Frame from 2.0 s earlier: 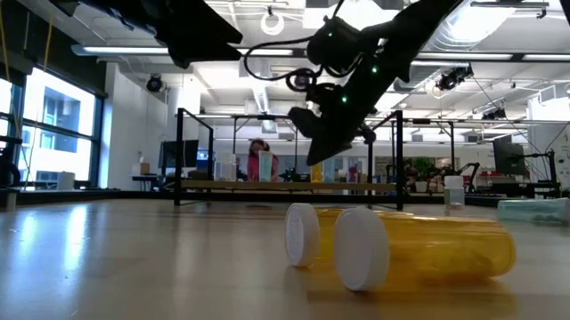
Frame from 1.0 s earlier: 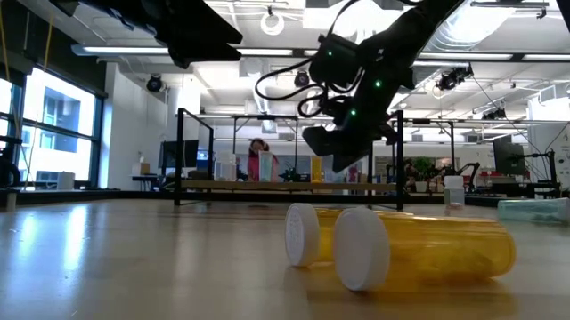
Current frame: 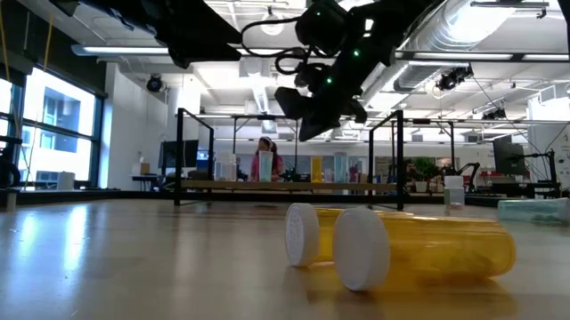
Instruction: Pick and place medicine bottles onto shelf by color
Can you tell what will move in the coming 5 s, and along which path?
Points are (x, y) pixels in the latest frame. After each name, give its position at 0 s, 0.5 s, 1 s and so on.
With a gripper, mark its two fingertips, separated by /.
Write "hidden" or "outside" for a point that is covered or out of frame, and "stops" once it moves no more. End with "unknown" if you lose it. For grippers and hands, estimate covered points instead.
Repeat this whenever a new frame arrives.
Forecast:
robot's right gripper: (301, 140)/(301, 140) (318, 164)/(318, 164) (323, 165)/(323, 165) (332, 167)/(332, 167) (335, 169)/(335, 169) (333, 167)/(333, 167) (342, 169)/(342, 169) (349, 170)/(349, 170) (325, 145)/(325, 145) (343, 98)/(343, 98) (401, 103)/(401, 103)

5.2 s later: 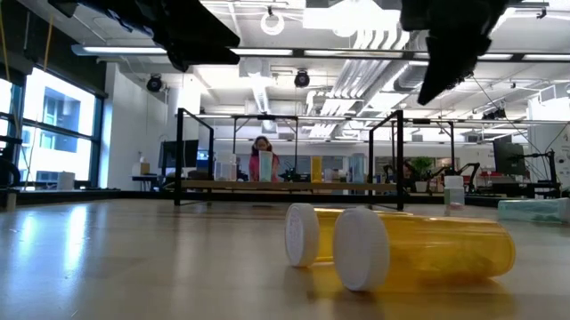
robot's right gripper: (420, 104)/(420, 104) (445, 98)/(445, 98) (436, 83)/(436, 83) (417, 77)/(420, 78) (425, 88)/(436, 92) (431, 133)/(443, 135) (452, 138)/(465, 138) (452, 147)/(464, 149) (441, 162)/(459, 165) (442, 167)/(462, 170) (442, 180)/(462, 181)

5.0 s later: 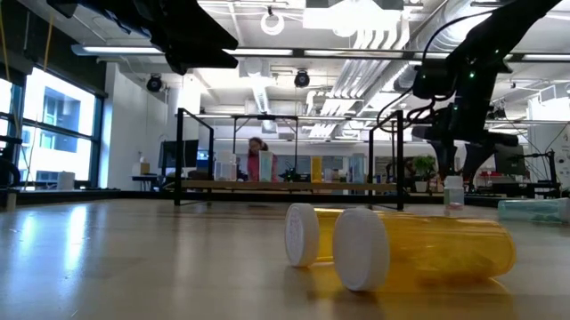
white bottle with green label: (454, 191) (457, 192) (462, 159) (436, 95) (370, 54) (342, 81) (313, 108) (298, 136) (303, 166) (308, 184) (313, 185)
robot's left gripper: (238, 63)/(237, 47) (238, 63)/(237, 47) (238, 63)/(237, 47) (238, 63)/(237, 47) (238, 63)/(237, 47) (237, 64)/(237, 48) (227, 82)/(225, 70) (219, 93)/(216, 82) (218, 94)/(214, 80) (212, 98)/(207, 80) (199, 119)/(203, 101)
robot's right gripper: (442, 180)/(462, 181) (448, 184)/(459, 185) (454, 150)/(465, 151) (430, 87)/(439, 90) (370, 43)/(377, 49) (330, 62)/(335, 71) (298, 85)/(304, 94) (294, 133)/(299, 138) (304, 160)/(308, 163) (310, 171)/(314, 172) (311, 170)/(315, 171)

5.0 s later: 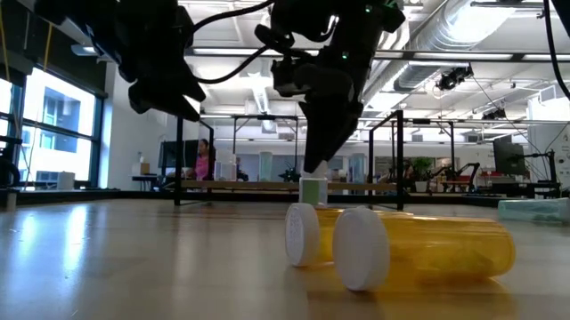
robot's left gripper: (199, 119)/(203, 101) (190, 124)/(194, 105) (190, 124)/(194, 105) (202, 114)/(202, 97) (230, 84)/(229, 66) (263, 84)/(263, 72) (298, 114)/(304, 108) (315, 140)/(324, 138) (313, 151)/(322, 146) (307, 163)/(319, 159) (314, 174)/(326, 172)
robot's right gripper: (311, 170)/(315, 171) (315, 176)/(319, 177) (315, 177)/(320, 178) (298, 114)/(299, 120) (337, 87)/(332, 89) (373, 56)/(370, 65) (394, 66)/(393, 74) (392, 63)/(390, 72) stops

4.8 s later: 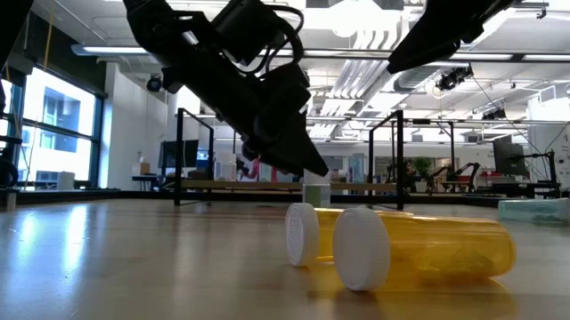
white bottle with green label: (317, 189) (316, 189) (313, 186) (259, 147) (234, 154) (221, 160) stops
robot's left gripper: (313, 175)/(325, 173) (315, 174)/(325, 172) (314, 169)/(320, 168) (257, 132)/(267, 130) (222, 141)/(233, 140) (216, 146)/(228, 145) (213, 151)/(224, 151) (213, 158)/(227, 156) (211, 157)/(230, 155) (215, 155)/(234, 152) (215, 152)/(234, 150)

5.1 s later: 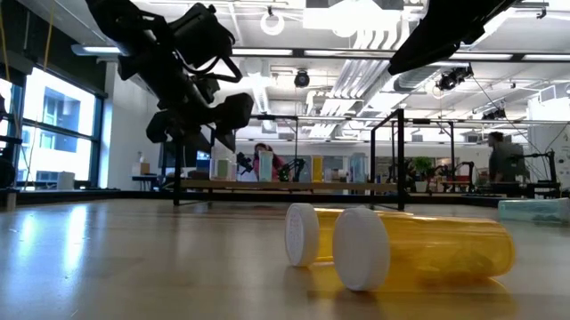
amber pill bottle with white cap: (351, 235) (351, 235) (351, 235) (351, 235) (351, 235) (351, 235) (351, 235) (351, 235) (350, 235) (334, 163) (312, 55)
amber pill bottle with white cap: (423, 249) (423, 249) (423, 249) (423, 249) (423, 249) (423, 249) (423, 249) (435, 250) (455, 253) (458, 255) (460, 255)
robot's left gripper: (214, 151)/(233, 149) (219, 143)/(238, 140) (225, 133)/(243, 132) (256, 58)/(271, 53) (214, 45)/(218, 30) (184, 101)/(185, 86) (188, 94)/(189, 75) (188, 94)/(189, 76) (188, 95)/(189, 76) (190, 95)/(190, 78) (221, 88)/(223, 78)
robot's right gripper: (392, 64)/(390, 72) (392, 64)/(390, 72) (392, 64)/(390, 72) (393, 53)/(388, 66) (374, 9)/(365, 34) (376, 19)/(357, 44) (423, 84)/(376, 109) (424, 180)/(371, 189) (429, 252)/(379, 245) (388, 212)/(370, 209) (344, 18)/(335, 24)

